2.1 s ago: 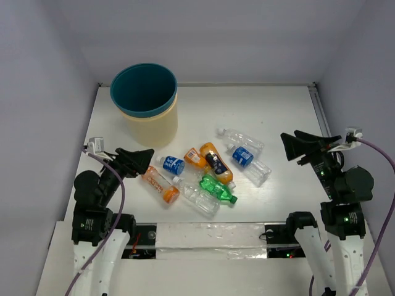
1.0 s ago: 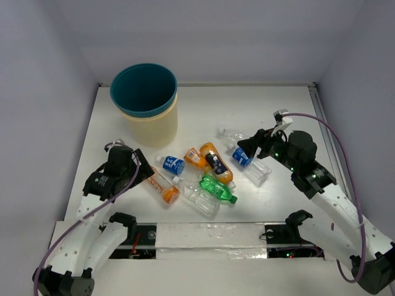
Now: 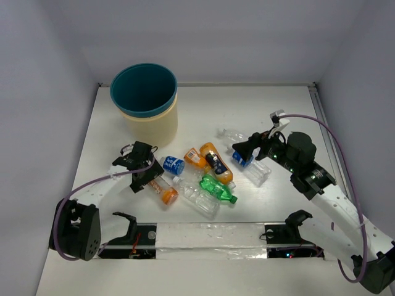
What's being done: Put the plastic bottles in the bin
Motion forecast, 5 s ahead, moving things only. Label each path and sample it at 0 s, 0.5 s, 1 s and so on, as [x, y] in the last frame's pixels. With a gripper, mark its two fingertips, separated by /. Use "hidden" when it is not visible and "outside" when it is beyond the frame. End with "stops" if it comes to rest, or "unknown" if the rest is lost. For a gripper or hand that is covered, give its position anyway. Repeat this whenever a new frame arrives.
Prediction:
clear bottle with orange label: [158, 184] [154, 180] [148, 164] [128, 100] [132, 65] [136, 76] [140, 87] [162, 98] hidden hidden hidden
clear unlabelled bottle: [241, 140] [241, 140] [241, 140] [241, 140] [241, 140] [245, 139] [248, 138] [252, 122] [226, 82] [166, 58] [144, 84]
left gripper: [164, 171]/[136, 192] [153, 161]/[144, 179] [136, 138]/[151, 154] [111, 78]/[133, 96] [123, 32]/[139, 58] [114, 51]/[140, 55] [104, 70]/[142, 53] [137, 81]/[160, 98] [142, 138]/[163, 152] [145, 150]/[166, 165] [149, 149]/[170, 163]
right gripper: [233, 146]/[246, 160] [233, 146]/[247, 157] [233, 146]/[249, 151] [230, 143]/[242, 139] [228, 143]/[240, 138] [232, 140]/[244, 135] [236, 138]/[248, 133] [241, 125]/[254, 122] [219, 86]/[235, 99] [159, 58]/[174, 77] [136, 77]/[152, 91]

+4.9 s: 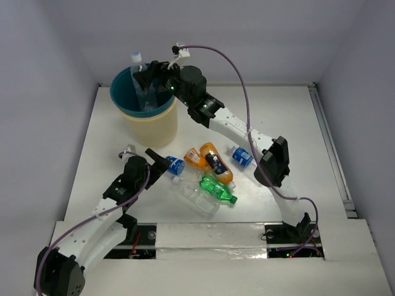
clear unlabelled bottle: [143, 84] [148, 84] [148, 99] [148, 111] [148, 111] [148, 111] [148, 111] hidden [148, 111] stops
clear bottle with blue label: [181, 168] [181, 168] [178, 166] [174, 165] [158, 138] [142, 112] [129, 90] [132, 96] [152, 101] stops
clear unlabelled bottle: [197, 196] [197, 196] [197, 196] [196, 196] [196, 197] [197, 197] [197, 197] [197, 196] [194, 173] [185, 83] [154, 66]
left gripper: [148, 149]/[170, 162] [154, 148]/[172, 164] [155, 147]/[171, 160] [155, 146]/[170, 157] [139, 123]/[156, 126] [123, 100]/[141, 95] [104, 79]/[131, 65] [98, 74]/[138, 54] [94, 89]/[131, 71] [107, 121]/[133, 121] [144, 139]/[168, 151]
right gripper: [134, 75]/[150, 89] [146, 82]/[161, 98] [169, 117]/[185, 131] [191, 149]/[207, 162] [184, 162]/[200, 177] [178, 175]/[193, 191] [170, 186]/[187, 204] [169, 186]/[185, 203] [170, 160]/[185, 179] [171, 70]/[184, 92] [143, 53]/[154, 73]

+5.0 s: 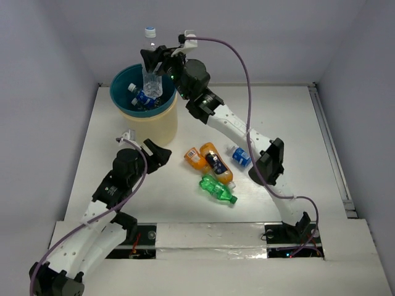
clear unlabelled bottle: [152, 65] [154, 87] stops
green bottle: [218, 189] [218, 189] [218, 189] [218, 189] [218, 187] [207, 187] [194, 184] [180, 155] [160, 99] [139, 85] [122, 74]
clear bottle with blue label: [250, 164] [250, 164] [250, 164] [250, 164] [250, 164] [250, 164] [250, 164] [251, 164] [246, 168] [248, 148] [241, 127]
left gripper: [147, 140]/[170, 152] [181, 154]/[202, 171] [200, 158]/[214, 178] [207, 166]/[216, 188] [208, 166]/[219, 189] [196, 168]/[210, 190] [178, 166]/[193, 184] [153, 143]/[180, 153] [138, 88]/[161, 100] [122, 75]/[147, 76] [107, 66]/[135, 56]
right gripper: [141, 52]/[152, 72] [139, 65]/[150, 81] [197, 94]/[212, 91] [220, 144]/[234, 156] [219, 167]/[234, 181] [227, 167]/[238, 178] [237, 155]/[251, 159] [235, 161]/[250, 156] [235, 165]/[255, 158] [238, 144]/[256, 146] [233, 122]/[248, 132]

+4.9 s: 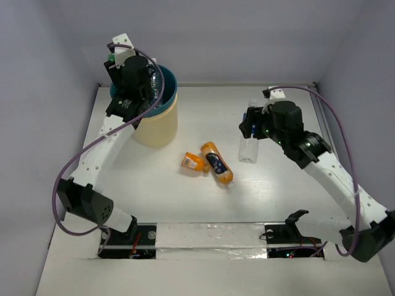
green bottle: [122, 74] hidden [133, 107] [133, 107] hidden hidden hidden hidden hidden hidden hidden
clear bottle with blue label: [250, 133] [209, 104] [171, 71] [146, 83] [137, 93] stops
small orange bottle: [195, 163] [195, 163] [195, 163] [195, 163] [195, 163] [195, 163] [195, 163] [195, 163] [195, 161] [180, 153] [143, 97]
left gripper: [109, 65]/[136, 57] [98, 68]/[134, 51] [98, 98]/[128, 95] [117, 129]/[144, 134] [144, 142]/[169, 154] [165, 147]/[187, 161] [178, 150]/[197, 165] [181, 144]/[197, 162] [177, 144]/[193, 161] [159, 137]/[177, 151] [122, 74]/[141, 99]
right gripper: [241, 128]/[257, 137] [199, 99]/[215, 113] [162, 64]/[176, 80] [138, 75]/[152, 88] [155, 68]/[168, 88] [194, 117]/[210, 130] [217, 160]/[235, 165] [217, 163]/[232, 166] [212, 157]/[227, 159] [207, 156]/[222, 155] [207, 158]/[221, 155]

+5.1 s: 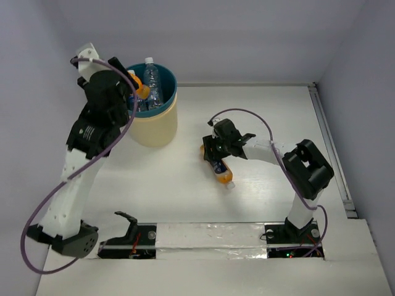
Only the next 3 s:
small orange bottle: [135, 84] hidden [140, 103] [140, 104] stops
tall orange bottle with dark label: [217, 164] [214, 153] [209, 108] [179, 66] [164, 73] [158, 79] [162, 80]
left gripper: [114, 59]/[134, 86] [106, 72]/[145, 61] [97, 81]/[140, 64] [93, 102]/[124, 97] [99, 122]/[126, 118] [102, 122]/[130, 119] [99, 124]/[129, 121]
right gripper: [207, 158]/[221, 155] [202, 146]/[218, 148] [196, 95]/[215, 110] [170, 50]/[186, 68] [158, 64]/[171, 76] [149, 74]/[163, 87] [166, 66]/[173, 87]

